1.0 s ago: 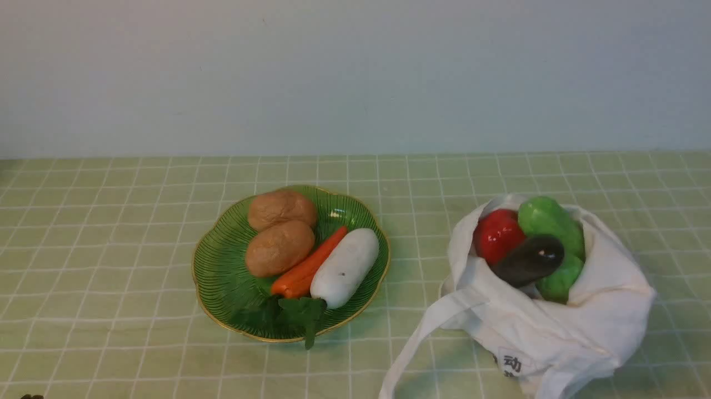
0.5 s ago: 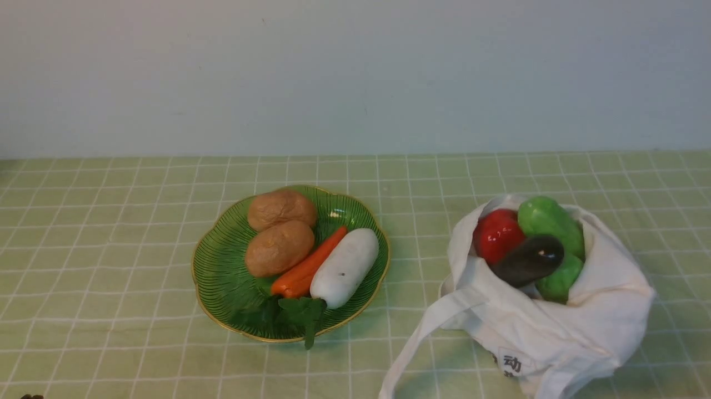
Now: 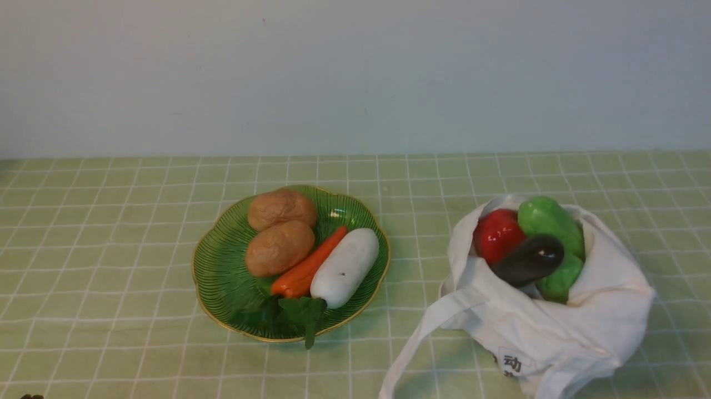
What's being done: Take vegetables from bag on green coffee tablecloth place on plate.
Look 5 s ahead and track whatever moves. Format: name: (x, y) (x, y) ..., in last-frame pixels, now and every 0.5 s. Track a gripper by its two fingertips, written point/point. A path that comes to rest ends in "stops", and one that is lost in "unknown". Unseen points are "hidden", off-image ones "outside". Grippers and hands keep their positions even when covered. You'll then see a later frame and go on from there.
dark purple eggplant: (521, 264) (521, 264) (521, 264) (521, 264) (521, 264) (521, 264) (532, 242) (473, 172) (304, 229) (274, 258) (281, 286)
robot's right gripper: outside outside outside outside (603, 236)/(614, 234) (512, 252)/(562, 239) (537, 238)/(568, 229) (514, 140)/(545, 132) (296, 220)/(323, 208) (269, 242)/(294, 232) (273, 233)/(313, 210)

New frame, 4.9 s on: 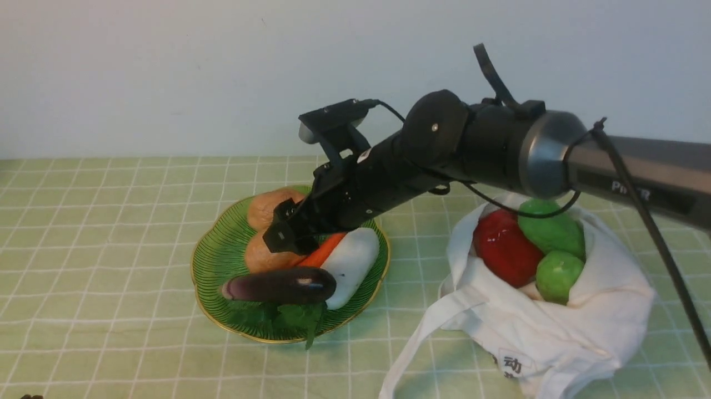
robot's right gripper: (271, 241)/(311, 219) (368, 132)/(384, 122) outside outside outside outside outside outside stops

